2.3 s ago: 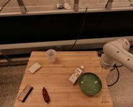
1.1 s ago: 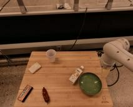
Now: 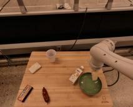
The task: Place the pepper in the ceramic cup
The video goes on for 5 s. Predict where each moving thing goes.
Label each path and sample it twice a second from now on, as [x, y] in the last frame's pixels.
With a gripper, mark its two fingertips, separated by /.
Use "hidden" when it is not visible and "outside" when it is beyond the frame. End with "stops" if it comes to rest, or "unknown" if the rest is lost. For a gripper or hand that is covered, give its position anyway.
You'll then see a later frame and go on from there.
robot's right gripper: [94, 79]/[89, 64] [88, 81]/[82, 66] [82, 82]/[75, 68] [77, 84]/[68, 70] [74, 85]/[64, 71] [68, 86]/[58, 73] [64, 88]/[54, 75] [60, 90]/[49, 78] [57, 93]/[45, 82] [53, 97]/[42, 85] [51, 99]/[40, 88]

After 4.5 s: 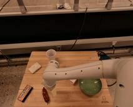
dark red pepper: [46, 95] [46, 96] [45, 96] [45, 96] [45, 98] [45, 101] [44, 98] [45, 90] [47, 83] [48, 76] [50, 71]
robot's right gripper: [53, 97]/[42, 85] [51, 99]/[40, 88] [51, 101]/[40, 90] [52, 102]/[41, 91] [51, 101]/[43, 93] [49, 99]/[45, 96] [48, 96]/[47, 95] [49, 89]/[48, 89] [51, 82]/[51, 81] [53, 74]/[53, 74] [55, 69]/[54, 68]

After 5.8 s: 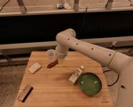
dark red pepper: [53, 64] [53, 60] [52, 58] [52, 56] [51, 55] [52, 55] [52, 54] [51, 53] [51, 52] stops
robot's right gripper: [58, 63]/[57, 62] [58, 60]/[57, 59] [57, 58]/[56, 57] [56, 56]/[56, 55] [56, 55]/[56, 55] [56, 55]/[56, 54] [57, 54]/[56, 53] [57, 53]/[56, 52] [57, 53]/[56, 52] stops

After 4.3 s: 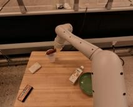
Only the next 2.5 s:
robot's right gripper: [56, 52]/[56, 52] [56, 52]/[56, 51] [57, 53]/[55, 51] [57, 53]/[55, 50] [58, 55]/[54, 49] [58, 55]/[54, 48]

